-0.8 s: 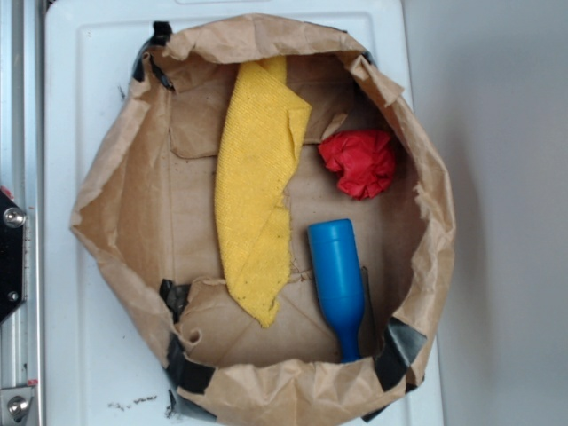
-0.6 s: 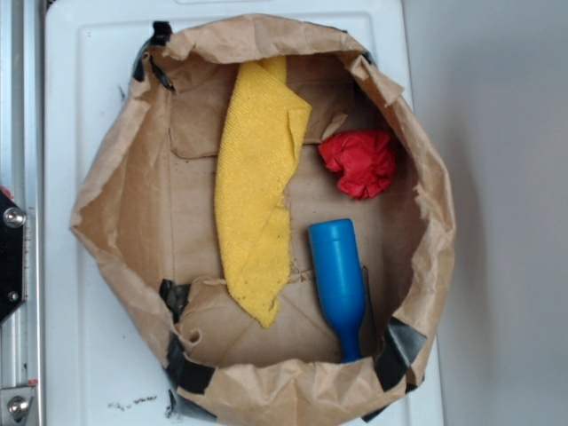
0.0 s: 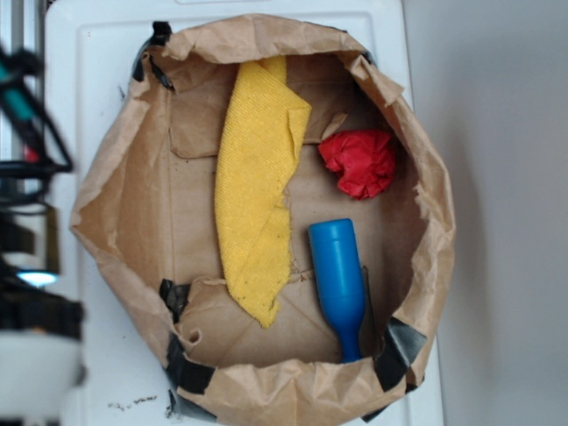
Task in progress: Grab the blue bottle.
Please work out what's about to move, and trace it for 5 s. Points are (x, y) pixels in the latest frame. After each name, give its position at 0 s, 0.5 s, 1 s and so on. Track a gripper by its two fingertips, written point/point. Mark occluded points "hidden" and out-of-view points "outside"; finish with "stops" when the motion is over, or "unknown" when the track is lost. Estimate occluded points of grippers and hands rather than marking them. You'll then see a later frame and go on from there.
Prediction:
blue plastic bottle: (339, 283) (339, 283) (339, 283) (339, 283) (339, 283) (339, 283) hidden (346, 286) (344, 288) (338, 277) (326, 203)
black robot gripper: outside (204, 266)/(129, 351) (235, 231)/(160, 317) (273, 196)/(199, 283) (306, 199)/(241, 277) (334, 216)/(274, 292) (353, 240)/(294, 309) (365, 260)/(316, 308) (363, 269)/(324, 306) (358, 256)/(318, 294) (348, 181)/(302, 226)

